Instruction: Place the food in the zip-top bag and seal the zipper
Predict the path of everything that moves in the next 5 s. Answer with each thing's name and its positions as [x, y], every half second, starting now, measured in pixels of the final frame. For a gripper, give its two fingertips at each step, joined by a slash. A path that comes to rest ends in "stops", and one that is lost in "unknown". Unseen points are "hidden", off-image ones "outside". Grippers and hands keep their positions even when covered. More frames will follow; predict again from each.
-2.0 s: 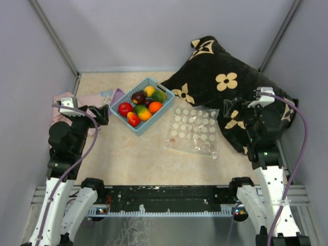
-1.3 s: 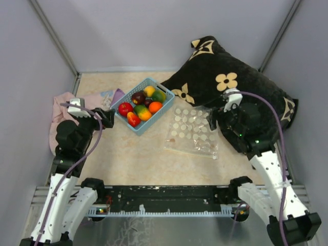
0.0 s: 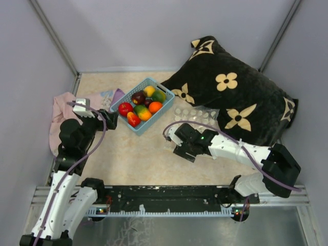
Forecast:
clear polka-dot zip-top bag: [193, 131] [193, 130] [192, 128] [192, 126] [191, 124] [190, 123] [185, 121] [180, 122] [176, 124] [173, 124] [172, 124]
robot's left gripper: [101, 111]/[118, 111] [102, 112]/[119, 113] [103, 113]/[119, 113] [103, 115]/[119, 116] [106, 118]/[122, 120] [113, 122]/[127, 122] [130, 129]/[141, 126] [148, 127]/[159, 125] [150, 124]/[161, 122] [156, 125]/[159, 125] [158, 121]/[158, 121]
robot's right gripper: [189, 155]/[196, 142] [186, 157]/[191, 144] [181, 149]/[186, 140] [177, 138]/[179, 134] [180, 135]/[182, 132] [178, 134]/[178, 134] [170, 124]/[170, 123] [165, 123]/[165, 123] [163, 122]/[163, 122] [163, 120]/[164, 120] [164, 122]/[169, 121]

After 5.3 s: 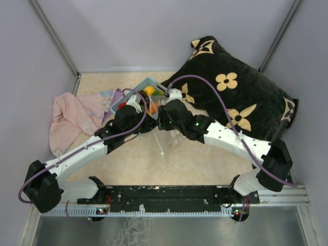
clear polka-dot zip-top bag: [171, 124] [170, 120] [169, 116] [169, 119] [167, 123] [168, 124] [171, 118] [174, 113] [184, 115] [188, 117] [187, 117]
robot's left gripper: [159, 122]/[159, 122] [155, 118]/[155, 118] [147, 112]/[147, 112] [155, 121]/[155, 121] [159, 121]/[159, 121] [159, 120]/[159, 120] [155, 123]/[155, 123] [156, 123]/[156, 123] [157, 118]/[168, 119] [136, 109]/[152, 109] [126, 106]/[144, 106]
robot's right gripper: [157, 122]/[164, 121] [176, 118]/[177, 118] [181, 101]/[182, 101] [177, 120]/[184, 118] [165, 123]/[179, 120] [163, 132]/[177, 129] [184, 125]/[185, 124] [196, 113]/[197, 113] [199, 113]/[199, 113] [198, 115]/[198, 115] [196, 117]/[196, 116]

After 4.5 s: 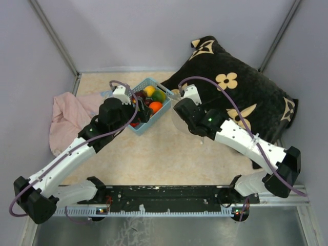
clear polka-dot zip-top bag: [188, 117] [187, 117] [183, 118] [182, 118] [181, 118] [181, 118] [180, 116] [177, 115] [172, 116] [167, 117] [166, 118]
light blue plastic basket: [142, 106] [142, 106] [142, 106] [142, 106] [141, 108] [138, 110] stops
red-orange pepper-shaped fruit: [133, 119] [133, 119] [133, 119] [133, 120] [133, 122] [132, 126] [131, 123] [132, 117] [140, 116] [148, 117] [149, 120]
green-orange mango: hidden [142, 112] [142, 112] [143, 113] [142, 114] [141, 116] [137, 120] [133, 124] stops
orange: [155, 107] [155, 107] [155, 107] [155, 107] [153, 107] [151, 108] [148, 112] [145, 116] [145, 116] [145, 116] hidden
yellow lemon: [149, 91] [149, 91] [149, 91] [149, 92] [146, 93] [141, 94] stops
green citrus fruit: [159, 96] [159, 96] [159, 96] [159, 97] [155, 98] [151, 99] stops
dark red apple: [138, 97] [138, 97] [138, 97] [138, 97] hidden hidden hidden [131, 104] [131, 104] hidden hidden
small dark plum: [148, 102] [148, 102] [148, 102] [148, 102] [145, 104] [141, 106] [140, 107] [140, 108] hidden hidden hidden
robot's left gripper: [135, 109]/[152, 109] [126, 107]/[144, 106] [124, 116]/[139, 110] [127, 119]/[138, 115] [126, 122]/[137, 118] [126, 126]/[135, 122] [124, 125]/[134, 121] [128, 113]/[137, 110] [139, 112]/[146, 109] [148, 114]/[154, 111] [146, 119]/[153, 114]
robot's right gripper: [198, 115]/[198, 115] [196, 117]/[196, 116] [191, 117]/[191, 117] [188, 118]/[188, 118] [187, 118]/[187, 118] [186, 118]/[187, 118] [186, 118]/[187, 118] [180, 115]/[181, 115] [171, 117]/[172, 117] [164, 118]/[164, 118] [160, 120]/[161, 120]

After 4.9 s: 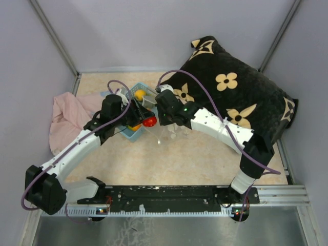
clear polka-dot zip-top bag: [166, 118] [165, 118] [171, 116] [177, 115] [181, 113] [181, 114] [182, 115] [181, 115] [180, 117] [176, 120] [172, 121]
red-orange pepper-shaped fruit: [149, 120] [149, 118] [162, 122] [176, 125] [185, 129] [185, 129] [185, 129] [185, 129] [185, 129] [185, 129] [182, 130]
green-orange mango: [133, 124] [133, 124] [133, 124] [133, 124] [133, 124] [133, 124] [133, 124] [132, 125] [131, 125] [131, 120] [139, 112]
green citrus fruit: [149, 101] [149, 101] [149, 101] [149, 101] [149, 101] [149, 101] [149, 101] [151, 104] [153, 106] stops
robot's left gripper: [147, 119]/[154, 114] [146, 116]/[156, 110] [141, 118]/[154, 111] [131, 110]/[146, 104] [121, 124]/[135, 115] [122, 126]/[136, 117] [125, 126]/[136, 118] [127, 126]/[136, 119] [124, 123]/[133, 116] [122, 117]/[132, 112] [132, 106]/[139, 102]
robot's right gripper: [161, 120]/[161, 120] [158, 120]/[158, 119] [161, 118]/[161, 118] [179, 111]/[180, 111] [185, 115]/[186, 115] [185, 115]/[186, 115] [183, 117]/[183, 117] [182, 118]/[182, 117] [180, 119]/[180, 119] [173, 120]/[173, 120] [170, 122]/[170, 122]

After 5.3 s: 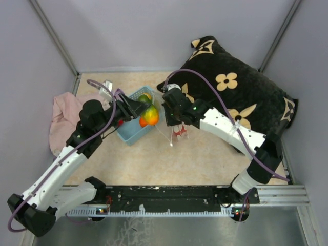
clear polka-dot zip-top bag: [171, 120] [170, 122] [171, 123] [172, 125] [172, 126] [171, 127] [170, 127] [170, 127] [173, 122] [178, 117] [182, 119]
red-orange pepper-shaped fruit: [179, 131] [177, 135] [180, 137] [182, 139] [182, 140] [180, 140] [180, 141] [180, 141] [183, 137] [187, 133] [194, 134]
green-orange mango: [148, 111] [154, 112] [152, 118] [155, 121] [156, 124] [158, 127] [165, 128] [172, 128] [177, 125] [181, 122] [186, 124]
robot's left gripper: [142, 105]/[149, 103] [149, 108]/[158, 107] [144, 113]/[154, 113] [149, 114]/[160, 113] [149, 115]/[160, 113] [146, 117]/[160, 114] [142, 117]/[157, 113] [139, 130]/[151, 128] [152, 121]/[152, 121] [157, 117]/[157, 117] [153, 122]/[160, 121]
robot's right gripper: [167, 121]/[168, 121] [166, 122]/[166, 122] [165, 121]/[166, 121] [163, 121]/[164, 121] [164, 124]/[165, 124] [163, 125]/[164, 125] [164, 126]/[165, 126] [164, 125]/[164, 125] [175, 122]/[176, 122] [191, 114]/[192, 113] [193, 114]/[193, 114]

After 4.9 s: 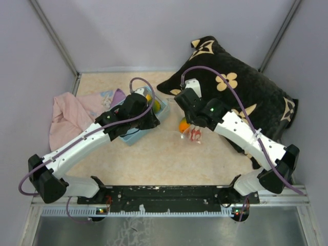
round red tomato: hidden hidden [117, 120] [119, 120] [120, 121] [121, 121] [126, 116] [132, 110] [147, 111] [161, 113] [164, 115]
robot's left gripper: [155, 122]/[159, 122] [141, 116]/[154, 112] [118, 115]/[133, 108] [108, 114]/[124, 109] [111, 118]/[127, 115] [115, 122]/[129, 119] [117, 118]/[131, 114] [127, 112]/[138, 107] [142, 105]/[152, 110] [162, 110]/[170, 121] [162, 111]/[171, 122]
robot's right gripper: [193, 115]/[194, 115] [192, 113]/[193, 113] [191, 114]/[191, 114] [191, 114]/[191, 114] [190, 115]/[191, 114] [189, 115]/[190, 115] [188, 115]/[189, 115] [187, 116]/[188, 116] [186, 117]/[186, 116] [184, 117]/[185, 117] [181, 117]/[181, 117]

